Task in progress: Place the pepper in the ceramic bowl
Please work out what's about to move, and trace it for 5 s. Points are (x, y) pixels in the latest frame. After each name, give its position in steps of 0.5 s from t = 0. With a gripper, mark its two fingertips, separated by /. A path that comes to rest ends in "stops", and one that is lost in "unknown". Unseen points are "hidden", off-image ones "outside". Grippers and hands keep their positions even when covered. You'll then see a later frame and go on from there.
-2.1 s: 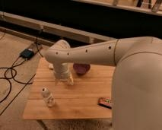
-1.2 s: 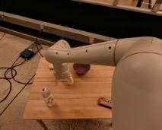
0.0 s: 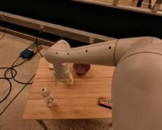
robot's right gripper: (57, 86)/(73, 85) (57, 86)/(73, 85) (56, 84)/(72, 82) (55, 76)/(70, 74) (54, 69)/(68, 67) (55, 67)/(69, 65) (56, 68)/(70, 66) (56, 69)/(69, 68) (56, 69)/(69, 68) (58, 68)/(67, 67) (58, 69)/(67, 68)

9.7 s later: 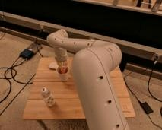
red-orange pepper: (63, 70) (63, 70) (63, 71) (64, 71) (64, 71) (64, 71) (64, 71) (64, 71) (64, 70) (64, 68) (63, 67)
robot's right gripper: (60, 70)/(68, 69) (60, 71)/(68, 70) (59, 71)/(68, 70) (59, 71)/(67, 70) (57, 72)/(70, 70) (57, 72)/(71, 70) (57, 72)/(71, 70) (62, 72)/(67, 71) (64, 72)/(65, 71) (63, 70)/(64, 69) (63, 67)/(64, 67)

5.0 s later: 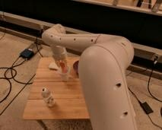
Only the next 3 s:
red-orange pepper: (63, 67) (68, 64) (73, 61) (78, 58) (80, 61) (82, 63) (83, 66)
robot's right gripper: (63, 67)/(64, 67) (68, 61)/(69, 61) (74, 58)/(75, 58) (78, 58)/(79, 58) (81, 59)/(82, 59) (82, 61)/(83, 61) (82, 65)/(83, 65)

